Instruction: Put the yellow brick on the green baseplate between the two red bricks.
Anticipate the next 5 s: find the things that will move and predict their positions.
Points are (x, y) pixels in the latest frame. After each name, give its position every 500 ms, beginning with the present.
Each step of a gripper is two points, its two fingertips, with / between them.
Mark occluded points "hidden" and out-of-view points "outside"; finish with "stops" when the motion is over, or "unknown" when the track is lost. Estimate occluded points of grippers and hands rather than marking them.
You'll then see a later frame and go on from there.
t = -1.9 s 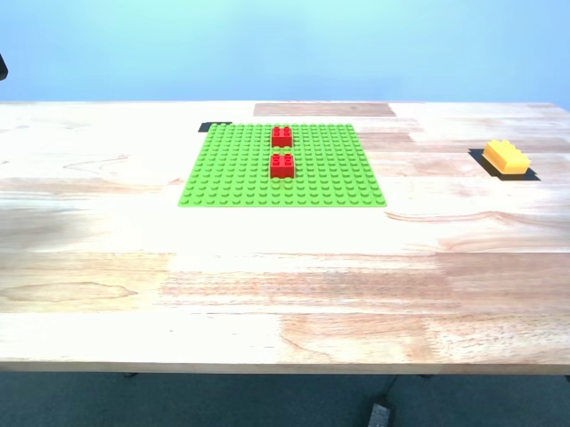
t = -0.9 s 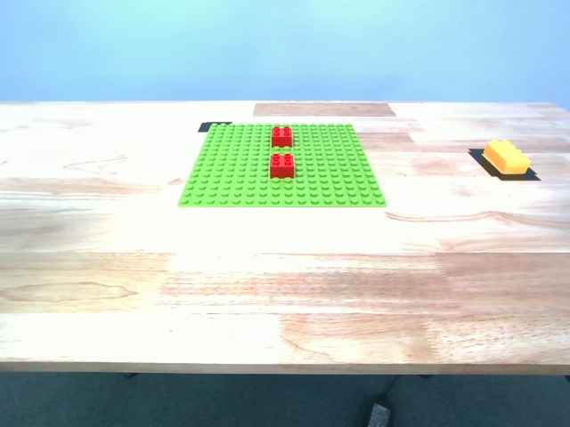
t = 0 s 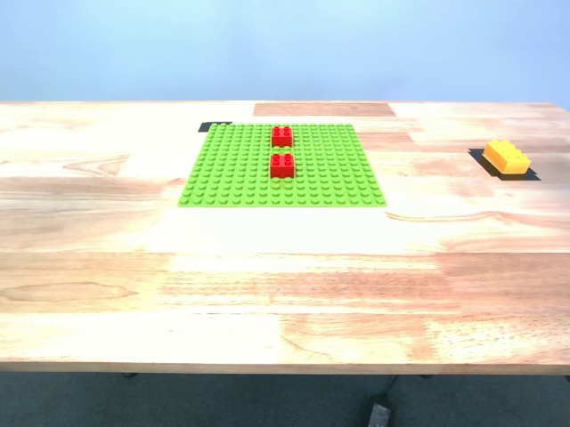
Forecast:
yellow brick: (507, 157) (507, 157) (507, 157) (507, 157) (507, 158) (504, 139) (463, 51) (336, 29) (300, 115) (285, 145) (282, 149)
right gripper: outside outside (509, 127)/(556, 126) (492, 153)/(536, 152) (489, 158)/(529, 156) (492, 140)/(519, 136) (453, 56)/(471, 49) (333, 37)/(340, 29) (299, 124)/(301, 113) (285, 154)/(286, 141) (282, 158)/(283, 146)

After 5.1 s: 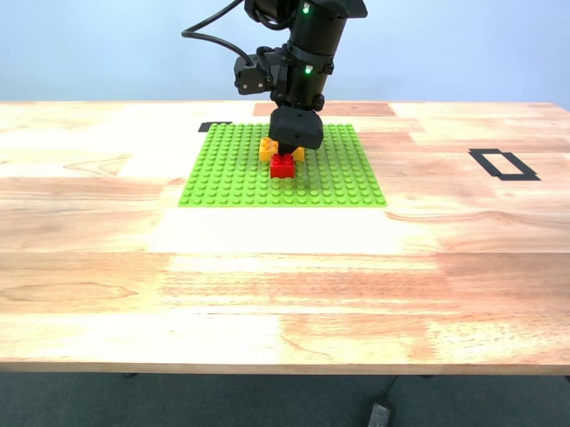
right gripper: (281, 158)/(282, 146) (281, 158)/(282, 141) (281, 156)/(282, 138) (281, 152)/(282, 136) (281, 148)/(282, 133) (280, 142)/(281, 134) (282, 139)/(283, 135) (281, 143)/(282, 139) (281, 145)/(282, 142) (286, 117)/(287, 113) (305, 11)/(306, 8)

